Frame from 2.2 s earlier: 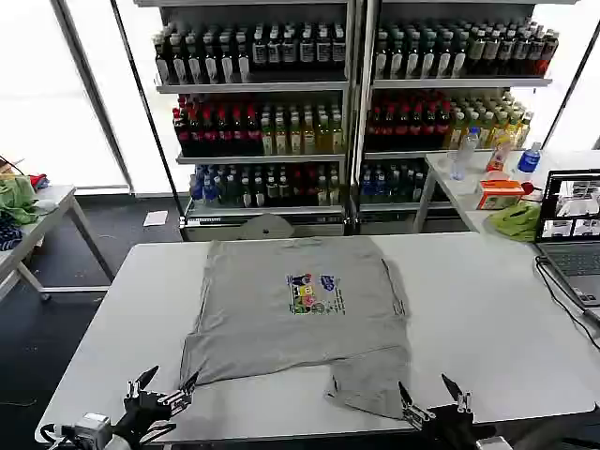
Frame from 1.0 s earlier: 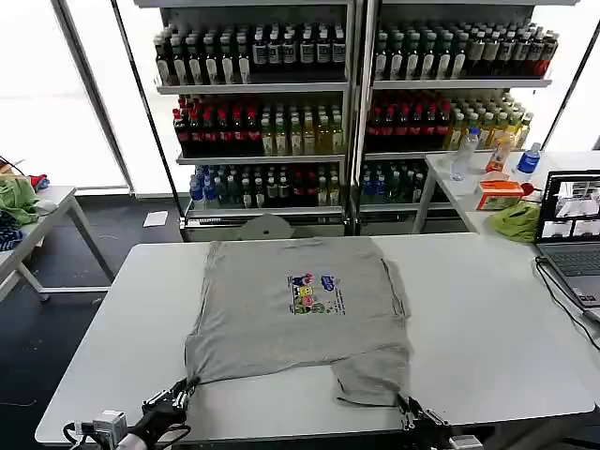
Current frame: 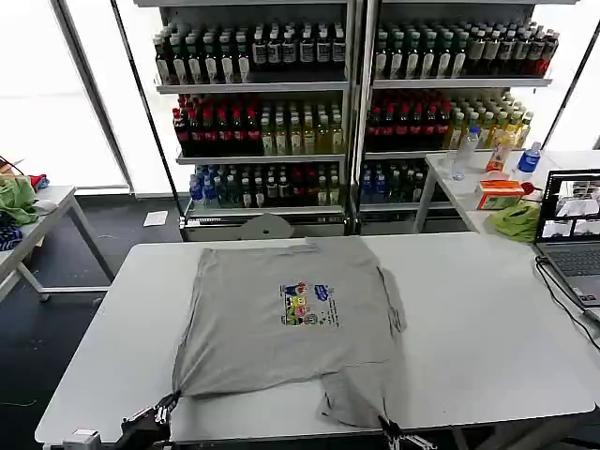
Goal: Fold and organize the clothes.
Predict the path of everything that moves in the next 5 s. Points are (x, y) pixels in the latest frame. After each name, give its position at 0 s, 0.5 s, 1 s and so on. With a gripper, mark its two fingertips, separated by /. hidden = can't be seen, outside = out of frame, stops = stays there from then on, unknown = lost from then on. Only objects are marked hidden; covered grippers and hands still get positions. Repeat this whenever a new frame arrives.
grey printed polo shirt: (295, 323) (288, 325) (292, 318) (289, 299) (288, 294) (288, 292) (288, 292) (288, 292) (288, 293) (289, 298) (287, 313)
robot's left gripper: (177, 392)/(177, 392) (165, 376)/(165, 376) (174, 330)/(175, 330) (189, 293)/(190, 294) (176, 289)/(204, 289) (161, 291)/(190, 291) (164, 312)/(193, 312) (188, 326)/(198, 326) (196, 332)/(196, 332) (189, 338)/(190, 338) (181, 354)/(182, 354)
robot's right gripper: (370, 417)/(370, 417) (373, 393)/(373, 393) (372, 337)/(372, 337) (370, 289)/(370, 289) (343, 275)/(372, 269) (349, 274)/(379, 269) (367, 310)/(399, 306) (390, 330)/(390, 330) (386, 333)/(386, 333) (383, 342)/(383, 342) (386, 362)/(386, 362)

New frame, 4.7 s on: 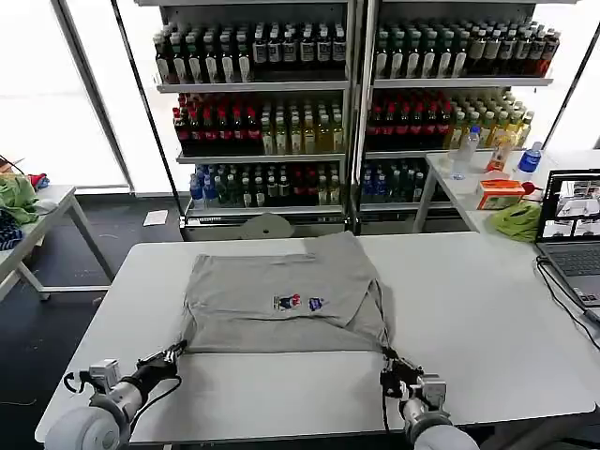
grey printed polo shirt: (289, 301) (286, 321) (278, 336) stops
robot's left gripper: (186, 343)/(187, 343) (172, 366)/(173, 366) (139, 389)/(173, 387) (114, 373)/(151, 373) (131, 322)/(163, 324) (165, 287)/(191, 288) (177, 277)/(201, 278) (175, 281)/(200, 282) (188, 287)/(188, 287) (190, 292)/(190, 292) (191, 285)/(191, 285)
robot's right gripper: (384, 350)/(384, 350) (387, 372)/(387, 372) (368, 382)/(403, 374) (377, 354)/(413, 345) (359, 292)/(388, 285) (354, 252)/(379, 247) (341, 251)/(357, 249) (333, 259)/(333, 259) (329, 260)/(329, 260) stops

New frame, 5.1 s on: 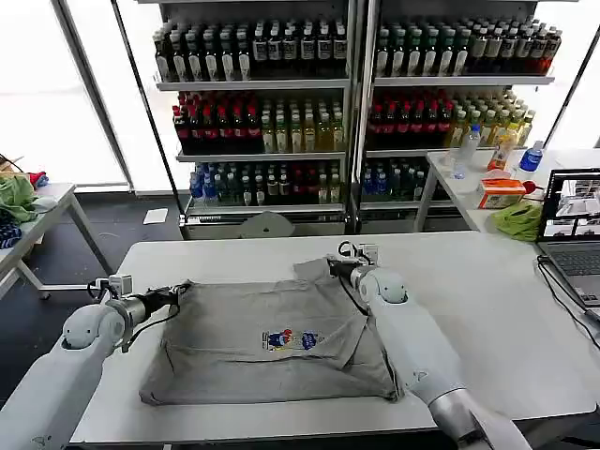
grey printed polo shirt: (277, 338) (276, 336) (275, 337) (272, 350) (274, 360) (276, 361) (278, 362) (279, 363) (279, 363) (280, 363) (259, 360)
robot's left gripper: (191, 282)/(191, 282) (183, 271)/(183, 271) (174, 273)/(174, 273) (175, 287)/(175, 287) (159, 329)/(176, 329) (143, 351)/(176, 352) (132, 351)/(167, 349) (156, 357)/(190, 352) (180, 364)/(181, 364) (184, 363)/(185, 363) (123, 345)/(123, 345)
robot's right gripper: (328, 256)/(328, 256) (336, 245)/(336, 245) (346, 260)/(346, 260) (364, 295)/(364, 295) (359, 347)/(384, 344) (367, 340)/(399, 334) (396, 310)/(433, 299) (400, 310)/(439, 297) (398, 310)/(437, 296) (395, 307)/(434, 294) (393, 305)/(432, 291)

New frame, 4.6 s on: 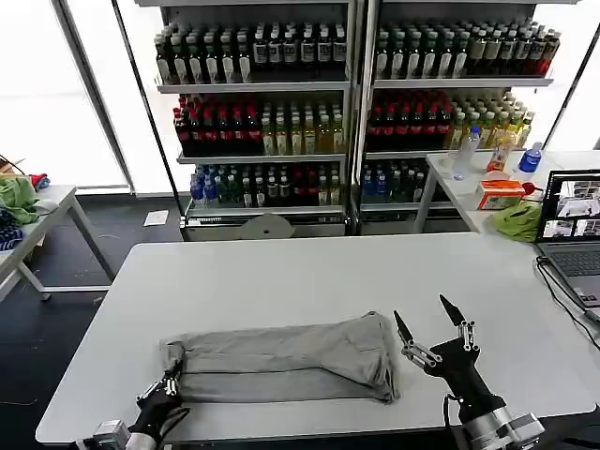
grey printed polo shirt: (280, 363) (253, 360) (226, 356) (219, 356) (233, 359) (236, 360) (246, 360) (246, 360) (246, 360) (246, 360) (238, 359)
robot's left gripper: (180, 360)/(180, 360) (102, 341)/(102, 341) (89, 306)/(90, 306) (205, 305)/(206, 305) (256, 326)/(285, 331) (269, 330)/(298, 334) (208, 320)/(238, 321) (178, 345)/(209, 343) (186, 346)/(216, 345) (203, 349)/(203, 349) (192, 348)/(192, 348)
robot's right gripper: (395, 307)/(434, 293) (393, 304)/(432, 291) (397, 307)/(436, 295) (404, 313)/(443, 301) (405, 314)/(444, 302) (400, 313)/(439, 300) (391, 314)/(430, 301) stops

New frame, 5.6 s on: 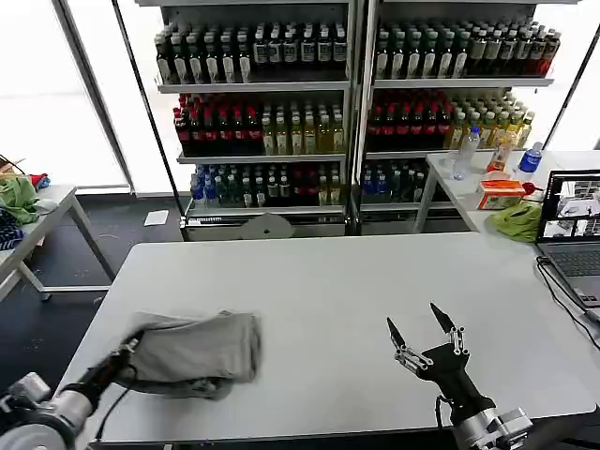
grey printed polo shirt: (188, 354) (87, 331) (152, 335) (217, 340) (256, 342) (256, 342) (249, 343) (255, 342) (275, 340) (304, 334) (304, 334)
robot's left gripper: (142, 332)/(142, 332) (62, 282)/(62, 282) (157, 291)/(157, 291) (277, 322)/(302, 314) (308, 292)/(332, 283) (207, 244)/(234, 238) (144, 235)/(176, 230) (129, 240)/(161, 235) (131, 250)/(163, 243) (129, 254)/(161, 247) (130, 257)/(161, 250)
robot's right gripper: (388, 314)/(425, 302) (393, 315)/(430, 303) (403, 317)/(440, 306) (405, 320)/(443, 311) (379, 331)/(413, 325) (322, 334)/(350, 329) (297, 337)/(297, 337) (282, 336)/(282, 336) (315, 329)/(315, 329) (343, 315)/(372, 307) (329, 314)/(358, 305)

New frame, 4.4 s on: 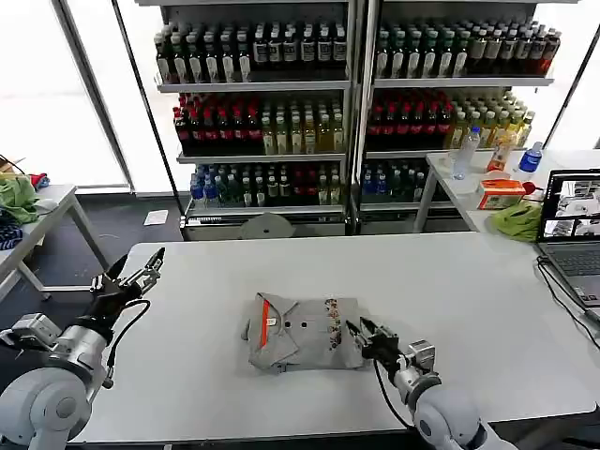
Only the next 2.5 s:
robot's left gripper: (131, 254)/(162, 247) (130, 256)/(161, 249) (132, 257)/(162, 251) (133, 265)/(165, 259) (142, 288)/(178, 288) (155, 316)/(192, 321)
robot's right gripper: (337, 324)/(364, 315) (334, 305)/(363, 296) (326, 323)/(355, 313) (346, 299)/(380, 289) (411, 311)/(447, 306) (421, 328)/(458, 323)

